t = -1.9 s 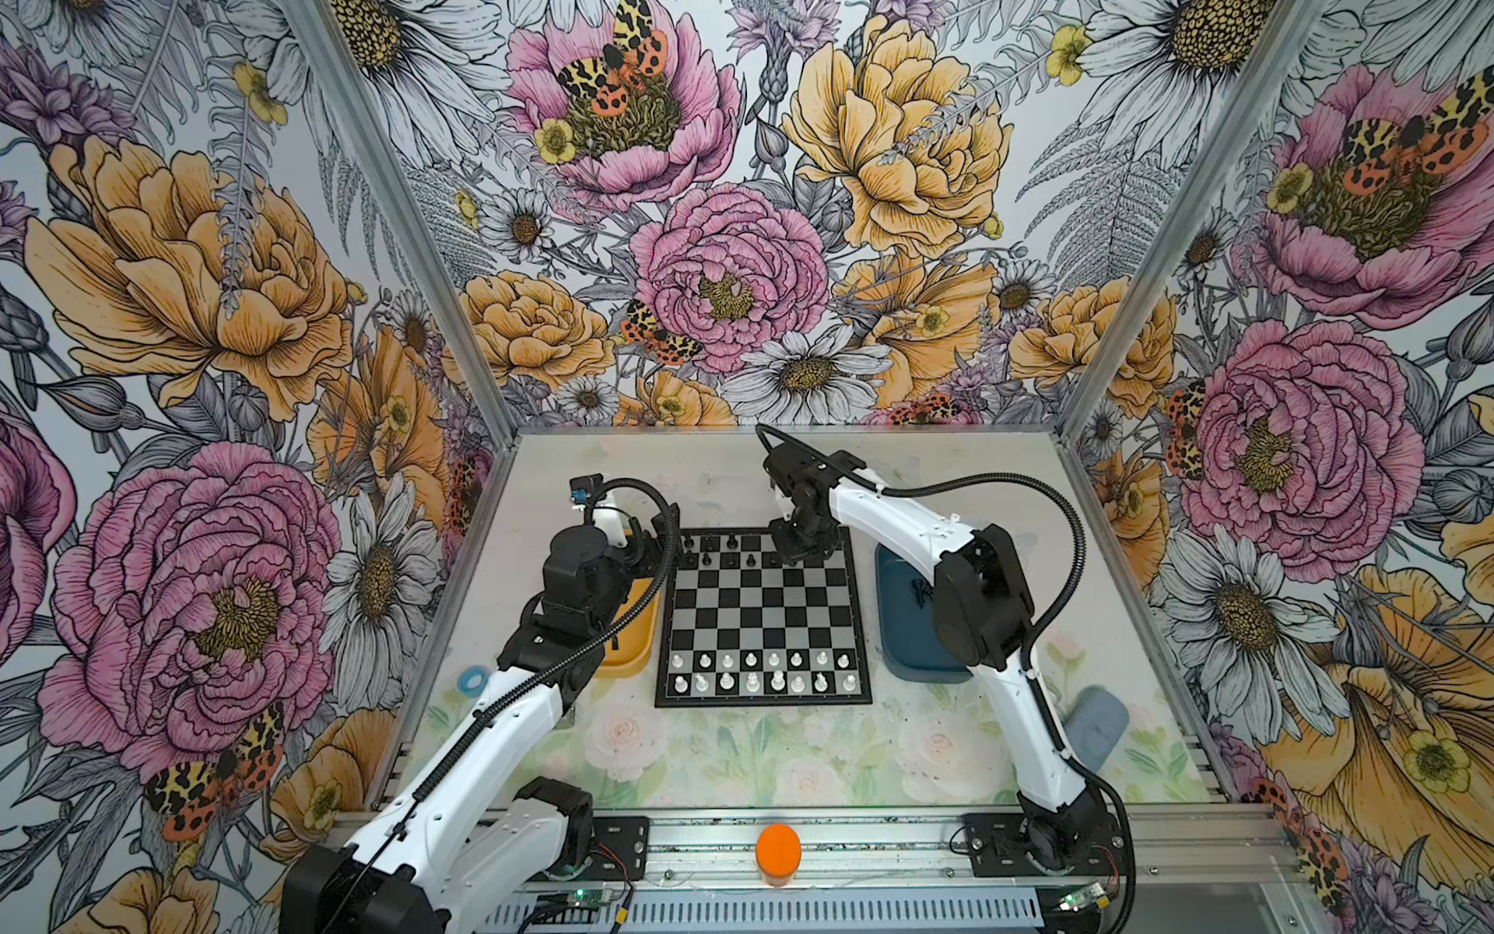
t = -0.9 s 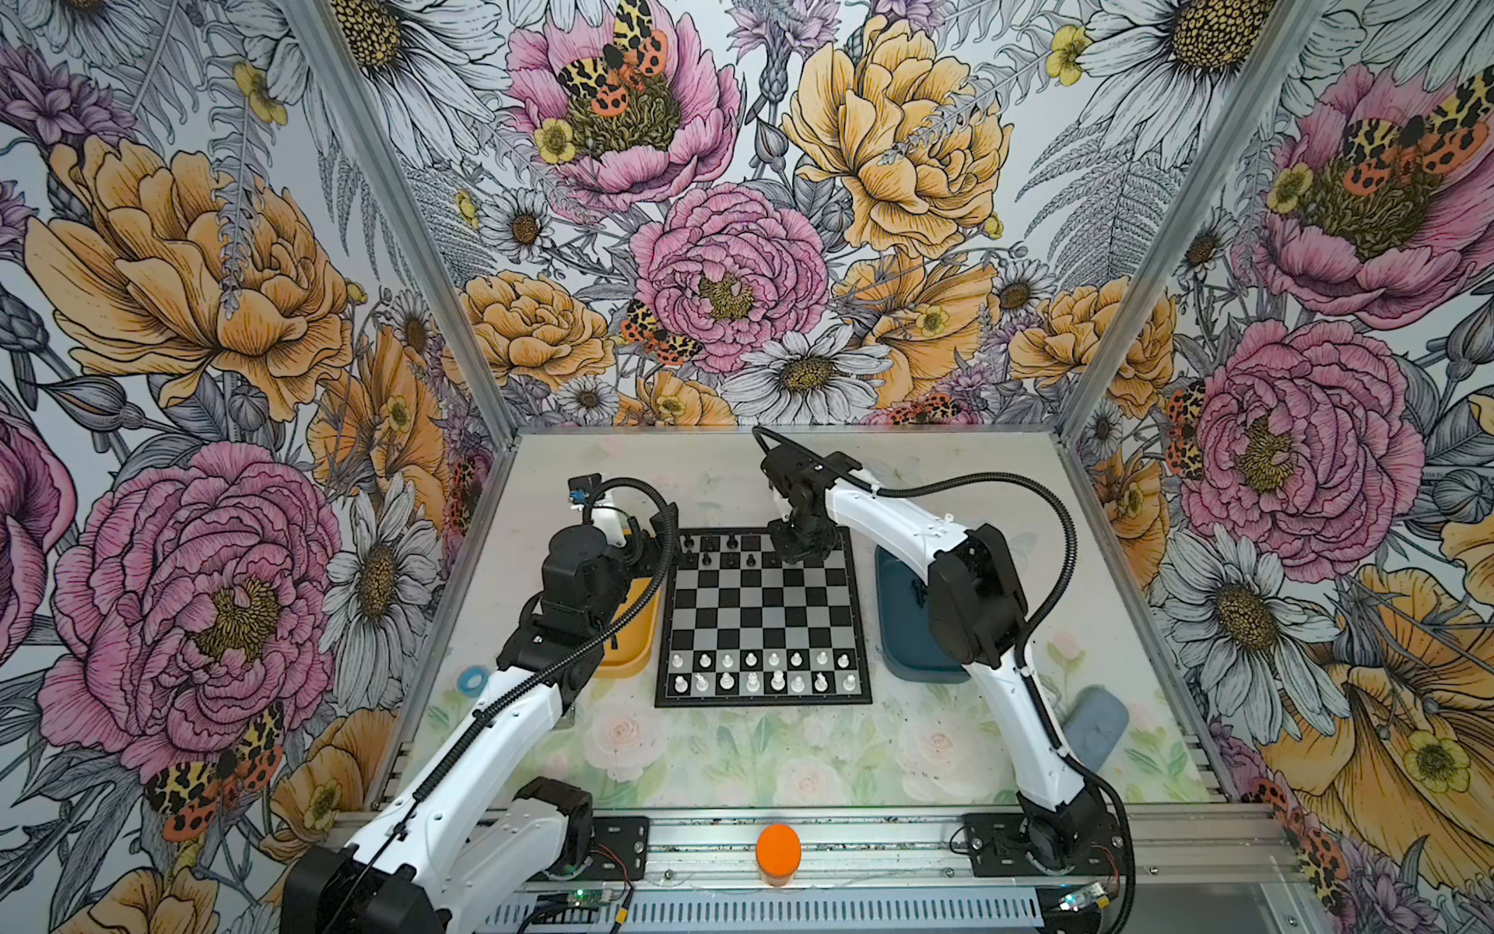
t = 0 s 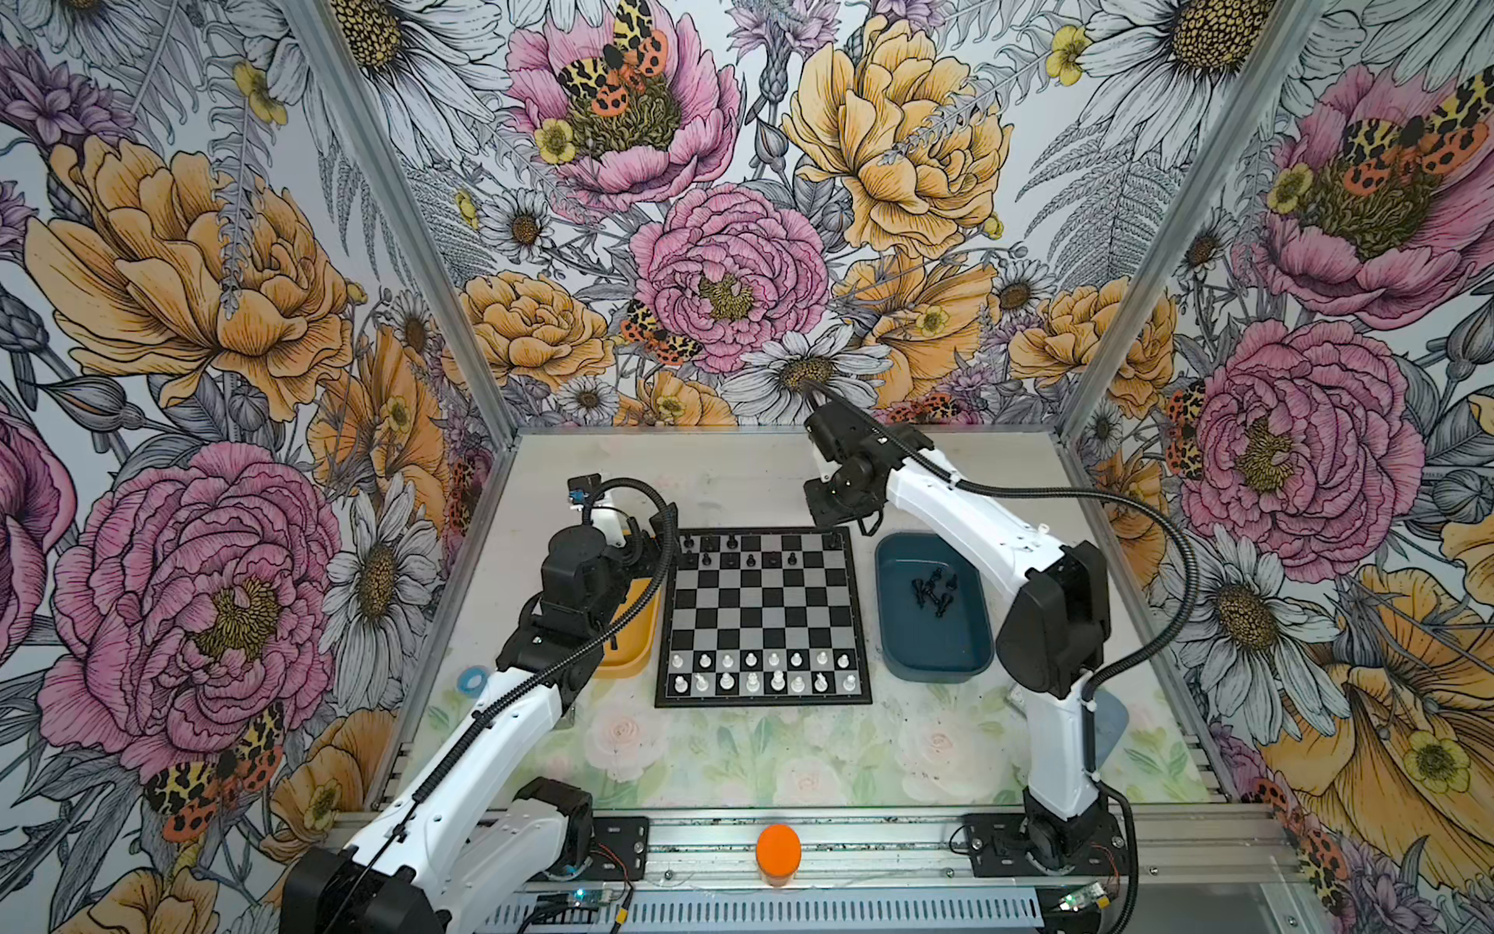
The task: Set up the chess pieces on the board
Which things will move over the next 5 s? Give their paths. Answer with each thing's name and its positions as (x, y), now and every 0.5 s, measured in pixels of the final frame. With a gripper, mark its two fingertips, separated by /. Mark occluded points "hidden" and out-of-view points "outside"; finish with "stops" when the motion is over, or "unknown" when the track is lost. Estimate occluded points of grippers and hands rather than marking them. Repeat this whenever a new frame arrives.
black pawn: (950, 581) (950, 581) (950, 581) (950, 581) (950, 581) (950, 581) (950, 579) (924, 546) (843, 558) (817, 560) (812, 560)
robot's right gripper: (821, 513)/(842, 508) (930, 554)/(945, 553) (933, 562)/(946, 562) (935, 568)/(947, 568) (936, 570)/(946, 571) (936, 572)/(942, 573) (938, 570)/(941, 570) (909, 540)/(912, 540) (831, 544)/(834, 544) (814, 551)/(817, 550) (814, 554)/(817, 553)

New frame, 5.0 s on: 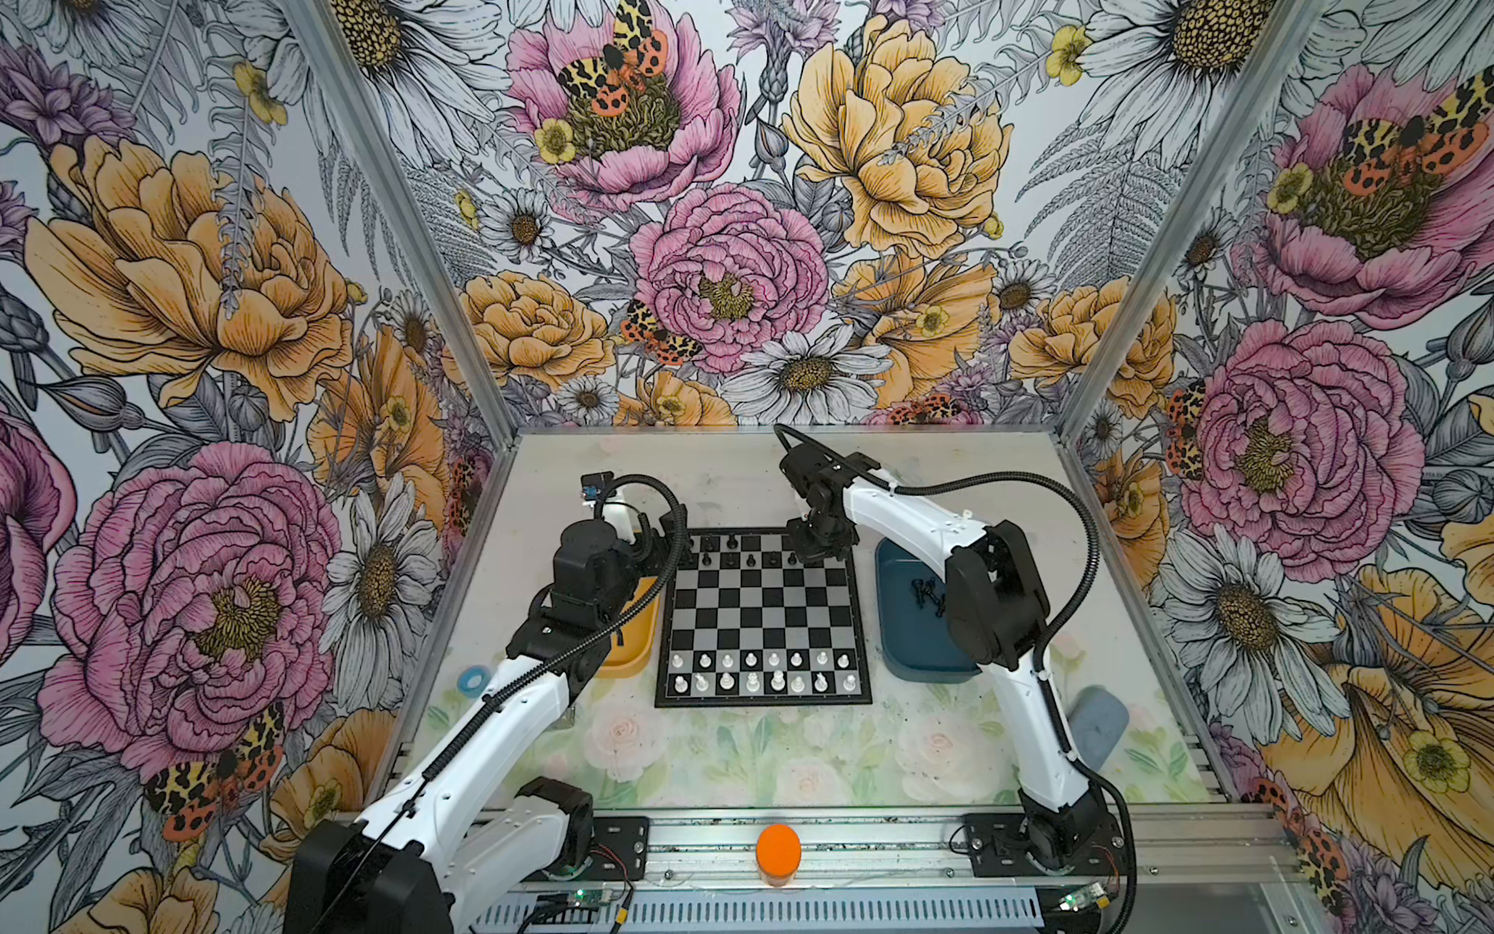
black pawn: (931, 581) (931, 581) (931, 581) (931, 581) (931, 581) (931, 581) (931, 581) (931, 581) (931, 581) (913, 558) (861, 551)
robot's right gripper: (814, 554)/(817, 553) (815, 555)/(818, 554) (810, 556)/(823, 553) (831, 544)/(847, 541) (923, 553)/(937, 552) (929, 568)/(941, 568) (929, 577)/(938, 577) (931, 580)/(940, 580) (933, 581)/(936, 581) (907, 550)/(910, 550) (855, 544)/(858, 544)

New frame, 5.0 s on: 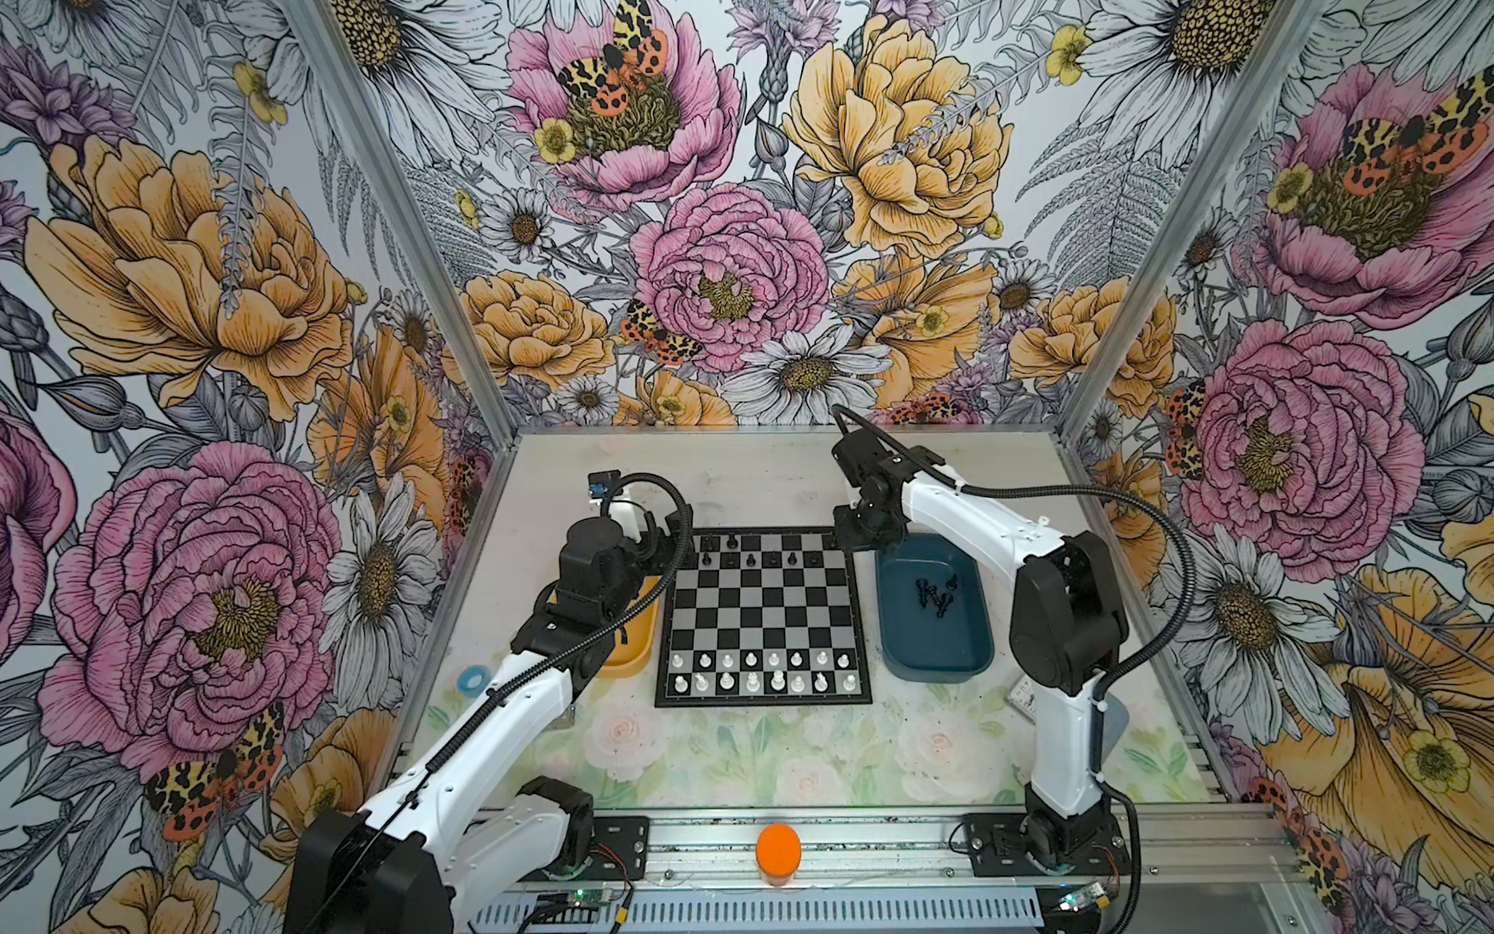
robot's right gripper: (855, 544)/(858, 544) (836, 555)/(839, 555) (834, 557)/(837, 557) (837, 556)/(839, 556) (831, 557)/(845, 554) (840, 546)/(859, 543) (928, 564)/(945, 564) (945, 580)/(961, 582) stops

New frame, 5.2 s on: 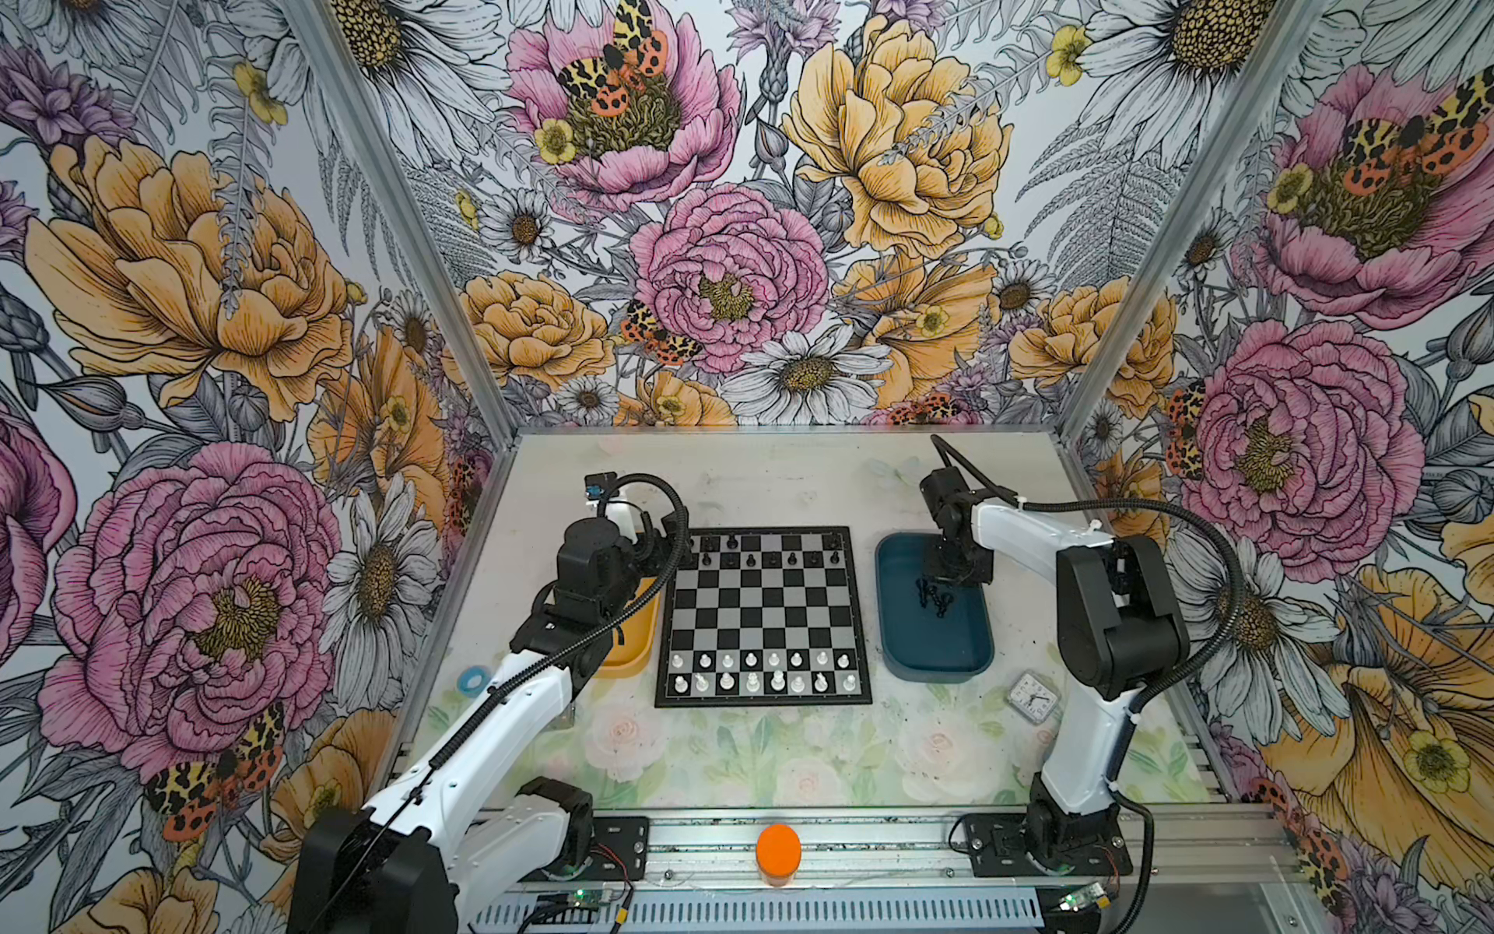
black knight: (948, 586) (948, 586) (934, 561) (890, 542) (817, 537) stops
robot's right gripper: (951, 580)/(959, 581) (954, 579)/(957, 579) (944, 564)/(947, 565) (868, 498)/(871, 498) (809, 522)/(812, 522) (807, 531)/(810, 531) (814, 534)/(817, 534) (815, 537)/(818, 537) (812, 537)/(820, 537) (807, 537)/(824, 534) (845, 487)/(866, 485)

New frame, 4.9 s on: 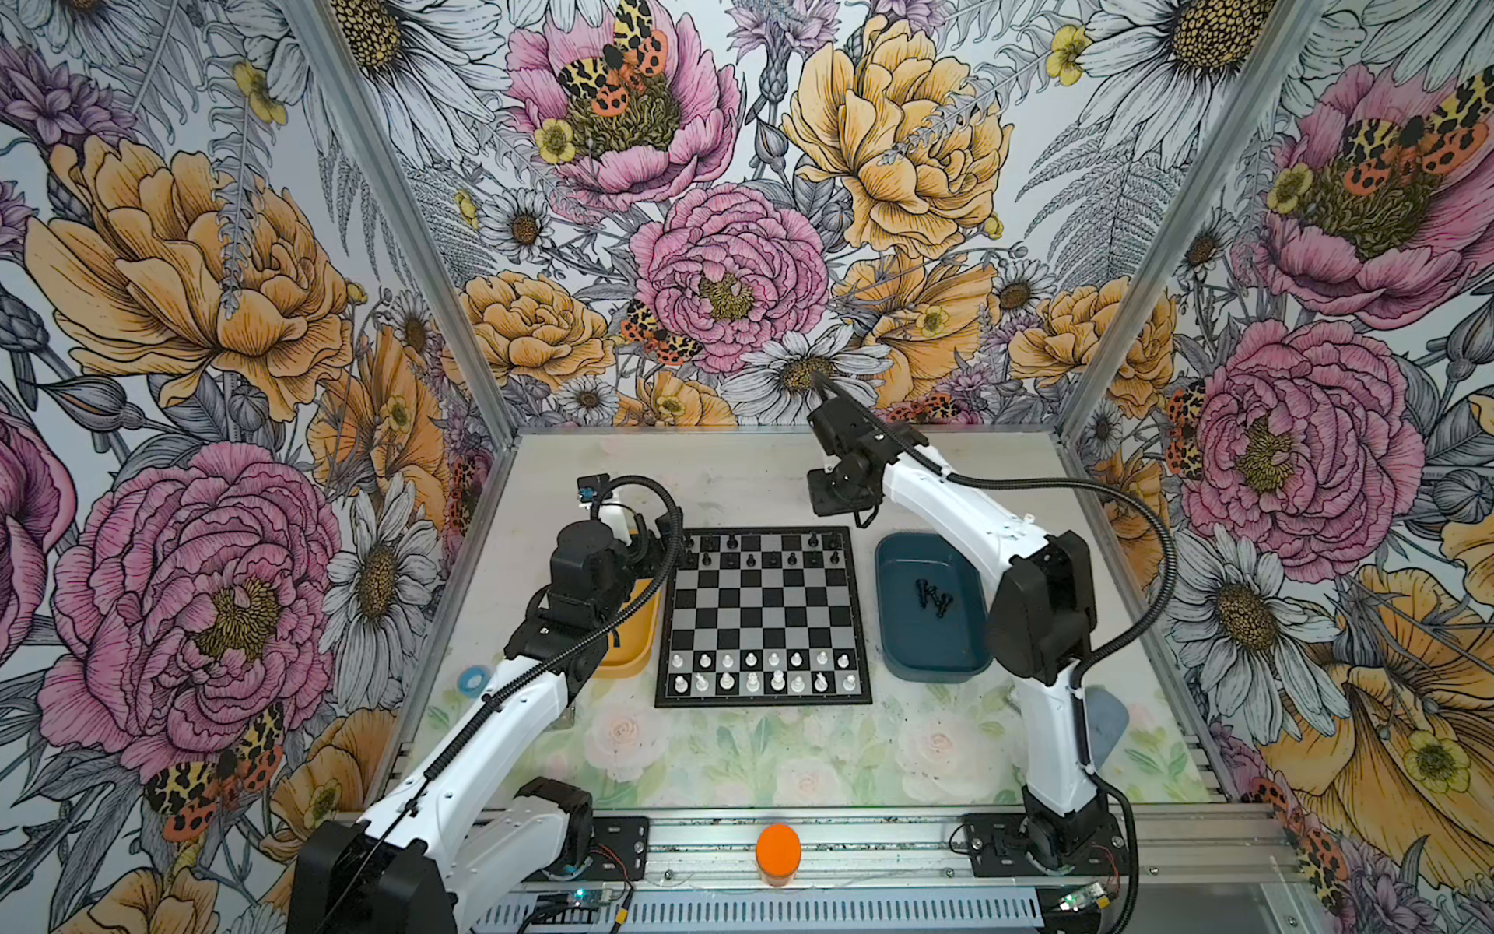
tall black chess piece: (922, 593) (922, 593) (922, 593) (922, 593) (922, 593) (922, 593) (922, 593) (922, 586) (920, 530) (917, 478) (915, 446)
robot's left gripper: (622, 519)/(679, 512) (637, 522)/(693, 517) (649, 511)/(706, 508) (653, 512)/(709, 510) (654, 513)/(709, 510) (654, 513)/(709, 511) (654, 513)/(709, 511) (654, 513)/(710, 511) (714, 498)/(764, 508) (809, 484)/(849, 515) (859, 482)/(891, 517)
robot's right gripper: (823, 502)/(844, 499) (917, 545)/(934, 544) (917, 573)/(935, 573) (912, 576)/(930, 576) (913, 582)/(930, 583) (914, 585)/(929, 586) (915, 586)/(926, 587) (916, 581)/(926, 582) (915, 515)/(925, 518) (907, 455)/(915, 459) (920, 425)/(926, 429)

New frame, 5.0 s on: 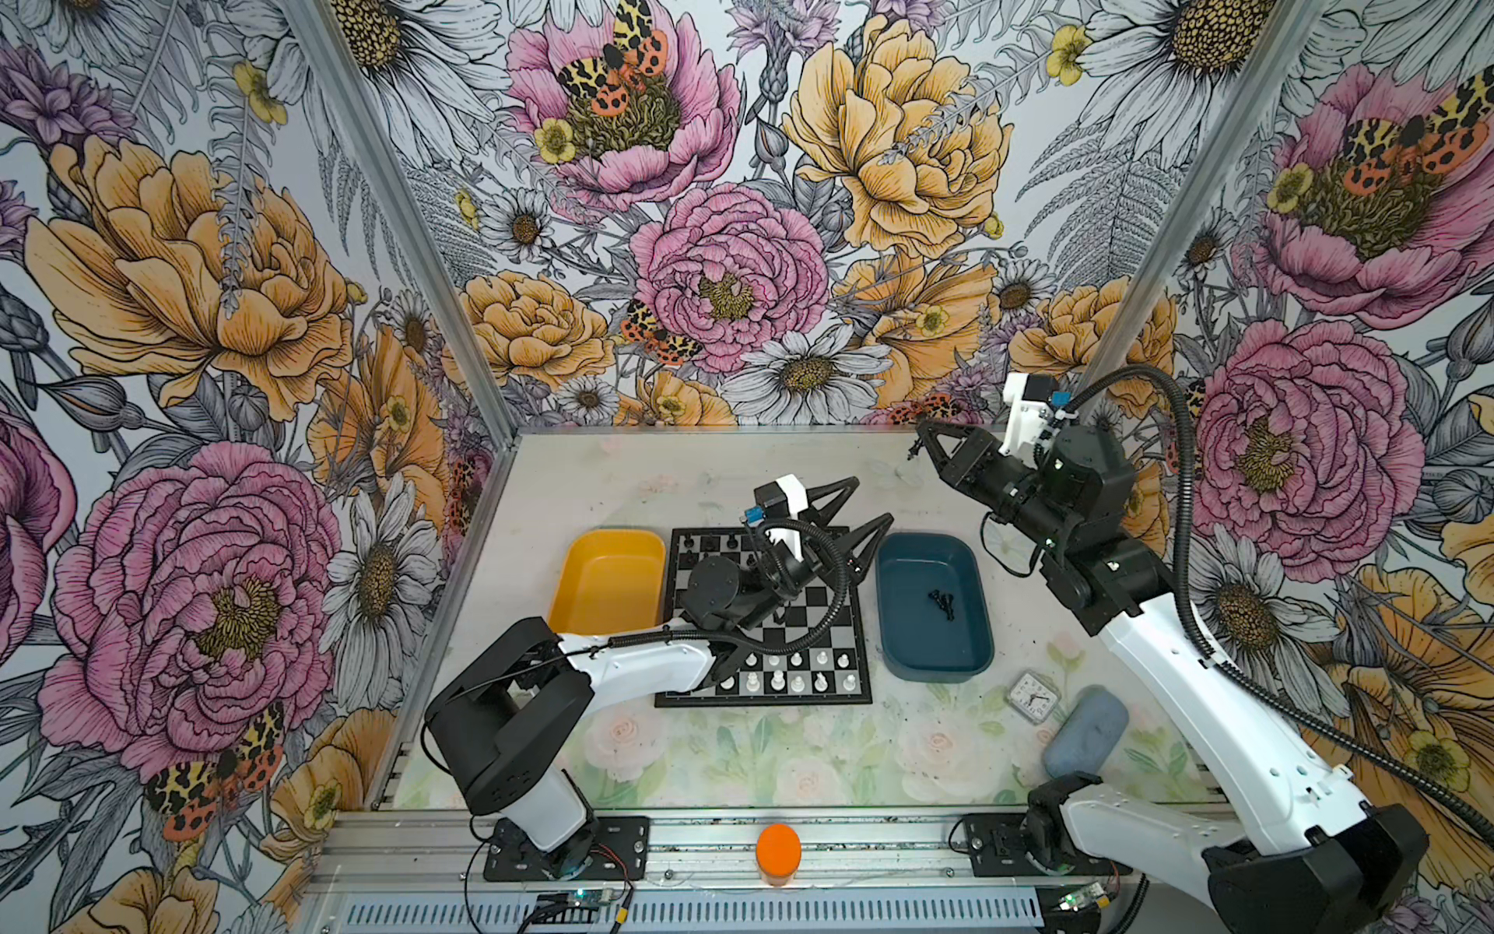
tall black chess piece: (915, 446) (896, 453) (889, 460) (889, 463) (887, 468) (885, 472) (885, 473) (885, 474) hidden hidden hidden
robot's left gripper: (859, 482)/(891, 517) (878, 473)/(908, 506) (880, 468)/(908, 497) (881, 470)/(906, 494) (881, 471)/(902, 490) (879, 470)/(897, 486) (883, 473)/(891, 481) (882, 473)/(888, 478) (847, 428)/(854, 432) (773, 411)/(781, 413) (762, 502)/(768, 504)
robot's right gripper: (920, 425)/(926, 429) (899, 433)/(904, 437) (892, 441)/(896, 445) (891, 442)/(895, 446) (889, 449)/(892, 453) (886, 453)/(890, 457) (886, 456)/(889, 460) (884, 454)/(891, 464) (945, 448)/(959, 464) (911, 476)/(931, 491) (887, 501)/(909, 515)

